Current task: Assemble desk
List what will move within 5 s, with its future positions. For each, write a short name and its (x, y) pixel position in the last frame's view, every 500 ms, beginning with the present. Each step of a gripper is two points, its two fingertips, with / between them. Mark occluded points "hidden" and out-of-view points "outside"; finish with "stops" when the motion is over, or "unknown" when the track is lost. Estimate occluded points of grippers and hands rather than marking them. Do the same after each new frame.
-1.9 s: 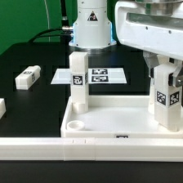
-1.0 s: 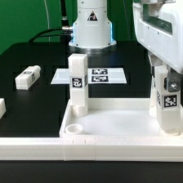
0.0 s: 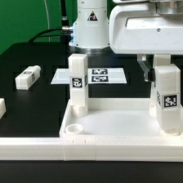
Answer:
white desk leg: (168, 100) (168, 100) (169, 100) (169, 99) (169, 100) (169, 100) (171, 100) (172, 100) stops
gripper: (155, 80)/outside (152, 82)/outside (158, 83)/outside (160, 83)/(180, 82) (159, 82)/(177, 85) (162, 82)/(176, 87) (167, 81)/(173, 88) (173, 80)/(175, 88) (163, 78)/outside (158, 80)/outside (154, 82)/outside

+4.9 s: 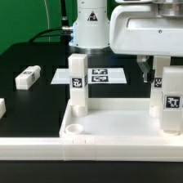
gripper: (154, 81)/outside (158, 83)/outside (164, 83)/outside (164, 82)/(181, 86) (169, 81)/(178, 87) (175, 82)/(177, 88) (165, 79)/(181, 93) (156, 80)/outside (156, 82)/outside (158, 82)/outside (168, 83)/outside

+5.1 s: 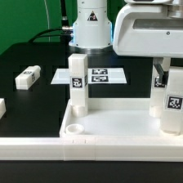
white desk leg: (174, 101) (169, 102) (168, 102) (169, 102) (170, 102) (170, 102) (170, 102) (170, 102) (168, 102) stops
white desk top with attached legs: (122, 118) (121, 116) stops
gripper: (167, 83)/outside (162, 84)/(179, 87) (165, 83)/(177, 88) (169, 83)/(176, 89) (161, 78)/outside (153, 81)/outside (150, 84)/outside (150, 85)/outside (160, 84)/(179, 85) (161, 84)/(178, 88) (165, 84)/(174, 90)

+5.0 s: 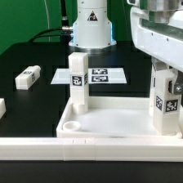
white desk leg: (167, 103) (168, 103) (168, 103) (168, 103) (168, 103) (168, 103) (168, 103) (166, 104) (164, 104) stops
gripper: (165, 84)/(174, 90) (167, 84)/(173, 91) (154, 81)/(181, 94) (150, 83)/outside (151, 85)/outside (150, 87)/outside (160, 87)/(179, 86) (157, 86)/(176, 89) (158, 85)/(172, 90) (159, 84)/(167, 91) (152, 81)/(181, 93)

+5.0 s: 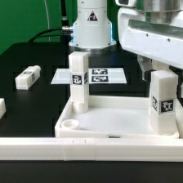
gripper: (152, 81)/(181, 93) (149, 84)/outside (147, 87)/outside (145, 89)/outside (154, 89)/(172, 87) (153, 88)/(172, 89) (157, 88)/(174, 91) (160, 86)/(172, 92) (160, 86)/(172, 93) (151, 84)/outside (150, 86)/outside

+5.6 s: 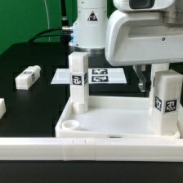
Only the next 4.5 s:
white desk leg: (166, 104) (166, 104) (166, 104) (163, 103) (157, 100) (162, 97) stops
white desk top with attached legs: (119, 116) (119, 115) (118, 115) (117, 114) (113, 112) stops
gripper: (150, 89)/outside (153, 90)/(181, 87) (158, 90)/(176, 89) (153, 89)/(172, 91) (139, 86)/(163, 93) (117, 62)/(156, 67) (70, 52)/(107, 56) (69, 53)/(106, 57) (8, 61)/(42, 64) (4, 63)/(36, 66)

